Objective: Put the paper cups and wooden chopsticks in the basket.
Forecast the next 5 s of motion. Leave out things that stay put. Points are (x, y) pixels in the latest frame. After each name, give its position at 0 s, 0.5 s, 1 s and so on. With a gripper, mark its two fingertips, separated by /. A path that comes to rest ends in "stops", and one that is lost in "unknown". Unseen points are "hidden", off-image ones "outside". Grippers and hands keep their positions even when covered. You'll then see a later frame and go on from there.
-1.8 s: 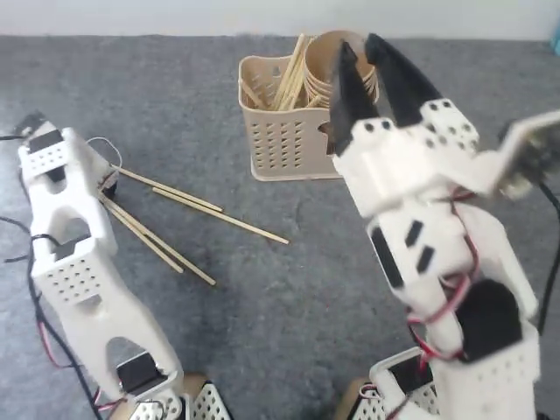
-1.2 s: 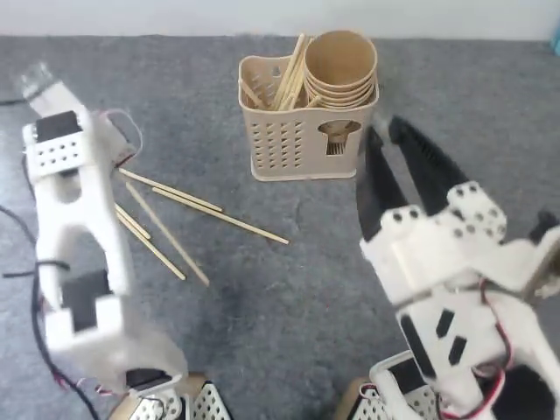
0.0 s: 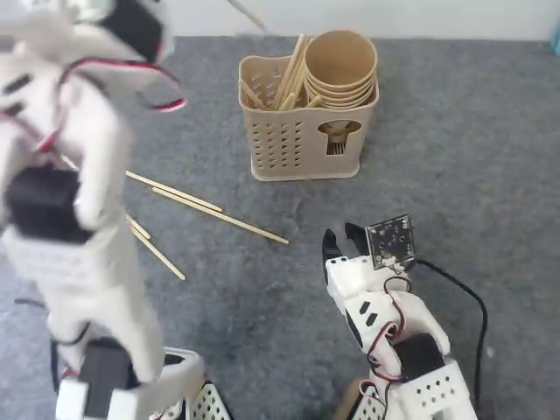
wooden chopstick: (203, 2) (254, 53) (277, 76) (283, 79) (288, 82) stops
wooden chopstick: (220, 215) (220, 215) (220, 215) (220, 215) (220, 215) (220, 215) (220, 215) (220, 215) (215, 227) (216, 177) (218, 111)
wooden chopstick: (158, 185) (158, 185) (158, 185) (158, 185) (158, 185) (158, 185) (158, 185) (158, 185) (167, 186) (166, 192) (162, 200)
left gripper: outside (252, 26)/(261, 24) (194, 54)/(205, 48) (97, 99)/(112, 88) (0, 144)/(19, 128) outside outside outside outside outside outside
right gripper: (329, 229)/(347, 224) (329, 231)/(347, 225) (322, 238)/(340, 231) (310, 248)/(329, 239) (298, 258)/(318, 247) (251, 247)/(268, 231) (197, 220)/(217, 200) (178, 213)/(195, 193) (180, 211)/(188, 201) (190, 162)/(198, 155) (201, 101)/(211, 96)

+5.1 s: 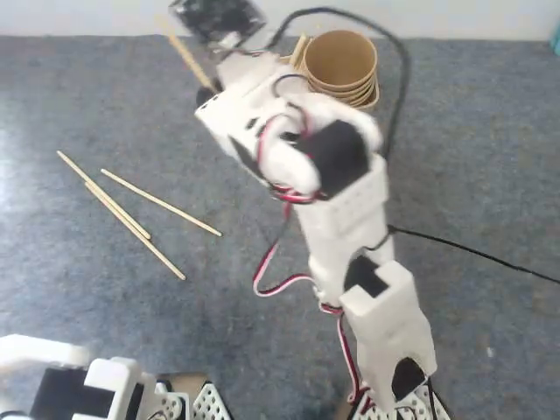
wooden chopstick: (219, 98) (272, 22) (300, 16) (340, 54) (389, 99) (313, 51) (279, 32) (283, 73) (285, 84) stops
left gripper: outside outside outside outside outside (19, 184)/(56, 163) (65, 178)/(101, 156) (91, 175)/(123, 155) (94, 180)/(128, 159) (93, 185)/(131, 163) (92, 191)/(133, 168)
right gripper: (203, 89)/(213, 84) (266, 6)/(277, 4) (303, 0)/(314, 0) (340, 26)/(354, 28) (384, 71)/(401, 76) (313, 13)/(326, 14) (279, 0)/(289, 0) (271, 0)/(291, 0) (286, 15)/(312, 13) (305, 34)/(335, 30) (325, 52)/(359, 47)

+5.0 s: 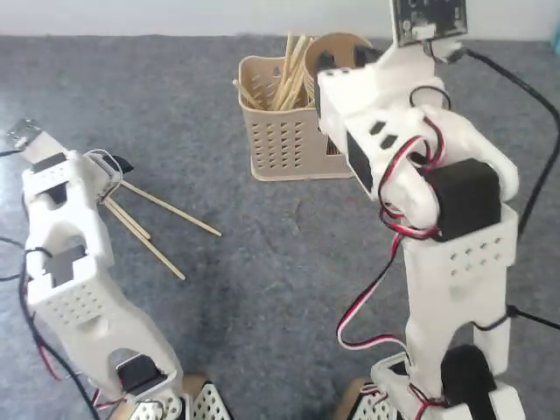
wooden chopstick: (161, 202) (142, 221) (134, 227) (133, 213) (136, 153) (162, 71) (206, 29) (259, 60) (275, 93) (278, 104) (277, 106)
wooden chopstick: (135, 230) (129, 233) (128, 234) (128, 226) (131, 195) (145, 197) (153, 198) (153, 198) hidden (153, 198) (153, 198)
left gripper: (92, 191)/(133, 168) (104, 201)/(121, 191) (108, 201)/(116, 197) (108, 186)/(116, 182) (116, 131)/(124, 128) (147, 54)/(156, 50) (198, 8)/(208, 5) (255, 25)/(267, 24) (223, 16)/(267, 16) (92, 33)/(158, 13) (29, 114)/(81, 86)
right gripper: (325, 52)/(359, 47) (345, 102)/(376, 96) (362, 146)/(393, 139) (370, 192)/(402, 183) (349, 244)/(378, 237) (340, 239)/(365, 232) (335, 236)/(357, 229) stops

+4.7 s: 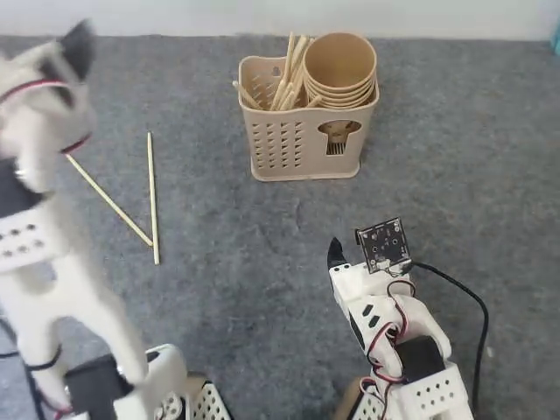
wooden chopstick: (109, 199) (109, 199) (109, 199) (109, 199) (97, 209) (80, 194) (84, 102) (163, 24) (224, 16) (259, 52) (256, 90)
left gripper: (22, 54)/(89, 21) (33, 153)/(76, 129) (54, 168)/(89, 145) (66, 180)/(92, 166) (73, 182)/(80, 178) (53, 165)/(59, 160) (54, 61)/(62, 57) (146, 10)/(155, 9) (214, 0)/(222, 0) (248, 4)/(268, 3) (183, 0)/(244, 0)
right gripper: (335, 238)/(357, 231) (335, 241)/(358, 234) (333, 262)/(355, 255) (333, 262)/(355, 255) (333, 262)/(355, 255) (333, 262)/(355, 255) (333, 262)/(356, 255) (334, 261)/(357, 255) stops

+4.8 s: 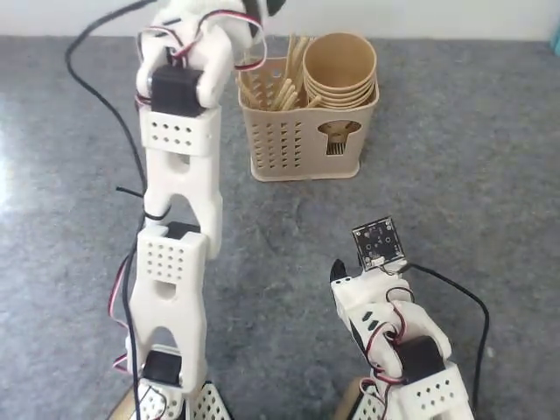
wooden chopstick: hidden (153, 198) (153, 198) (153, 198) (153, 198) (153, 198) (153, 189) (152, 173) (149, 61) (227, 18) (249, 48)
left gripper: (233, 0)/(285, 0) (109, 0)/(182, 0) (101, 87)/(166, 80) (97, 161)/(154, 148) (112, 177)/(160, 168) (127, 193)/(166, 188) (139, 190)/(165, 188) (149, 175)/(157, 174) (147, 77)/(157, 75) (222, 0)/(235, 0) (219, 10)/(254, 12)
right gripper: (338, 259)/(361, 253) (339, 259)/(361, 253) (343, 260)/(368, 255) (349, 262)/(374, 257) (355, 264)/(380, 260) (361, 266)/(386, 264) (365, 266)/(390, 265) stops

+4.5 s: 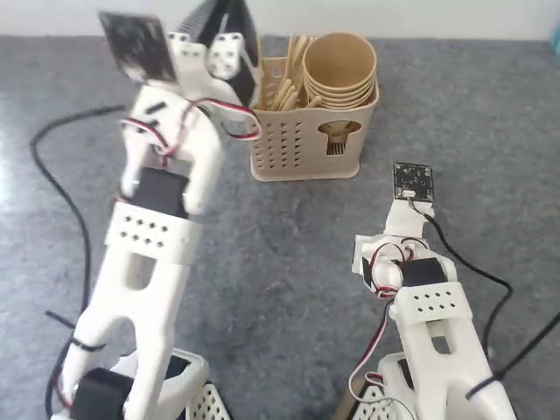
wooden chopstick: (227, 18) (249, 48) (270, 79) (283, 98) stops
left gripper: (222, 0)/(235, 0) (219, 10)/(254, 12) (216, 21)/(274, 24) (203, 53)/(264, 57) (173, 118)/(210, 119) (143, 183)/(155, 182) (146, 222)/(154, 220) (159, 255)/(167, 254) (170, 275)/(178, 275) (174, 271)/(183, 271) (178, 268)/(187, 267)
right gripper: (368, 264)/(394, 263) (369, 264)/(394, 263) (369, 264)/(394, 263) (372, 262)/(397, 262) (378, 260)/(404, 261) (385, 258)/(410, 260) (382, 268)/(406, 269) (379, 281)/(402, 280) (379, 287)/(401, 286) stops

